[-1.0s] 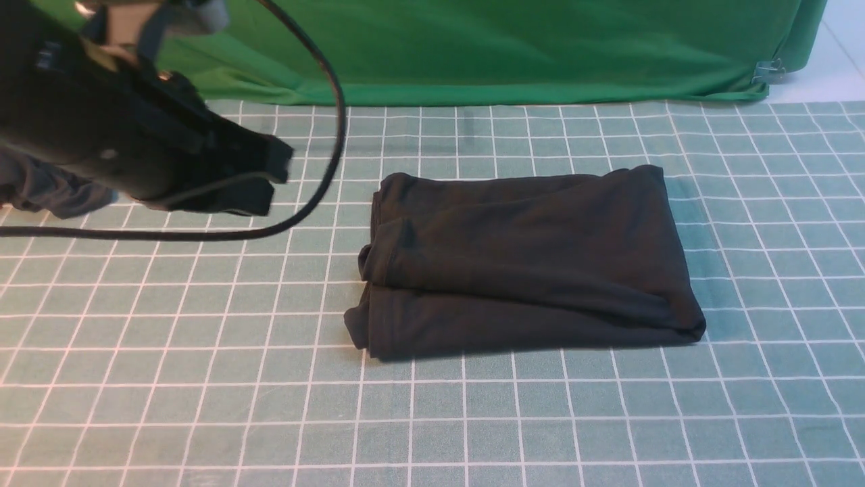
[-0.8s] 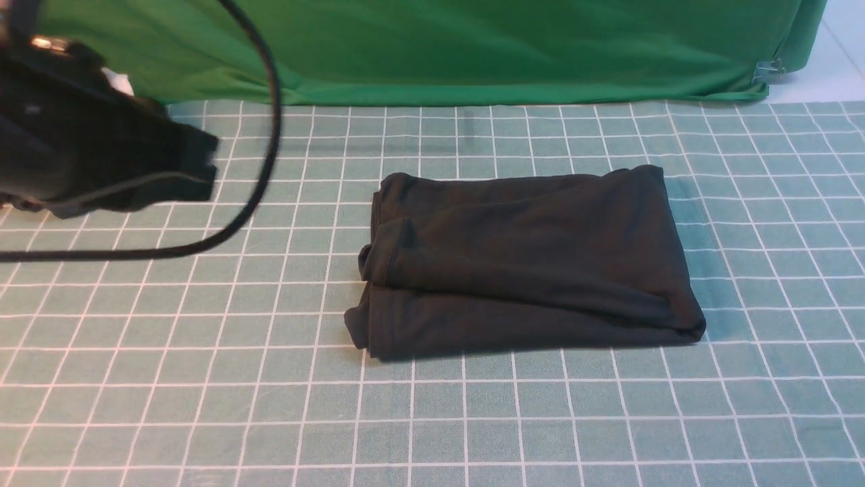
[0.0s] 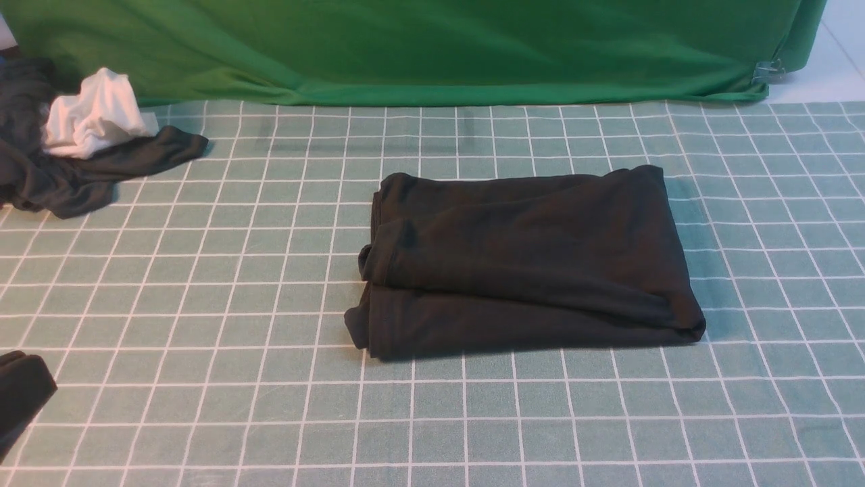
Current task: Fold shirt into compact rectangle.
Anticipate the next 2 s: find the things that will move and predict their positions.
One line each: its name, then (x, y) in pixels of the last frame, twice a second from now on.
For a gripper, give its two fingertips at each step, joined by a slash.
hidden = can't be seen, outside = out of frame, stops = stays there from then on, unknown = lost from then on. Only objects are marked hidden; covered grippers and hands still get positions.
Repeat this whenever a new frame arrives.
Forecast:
robot's left gripper: (22, 379)/(24, 379) (43, 348)/(44, 349) (43, 361)/(44, 361) (34, 399)/(36, 399) (42, 414)/(44, 414)

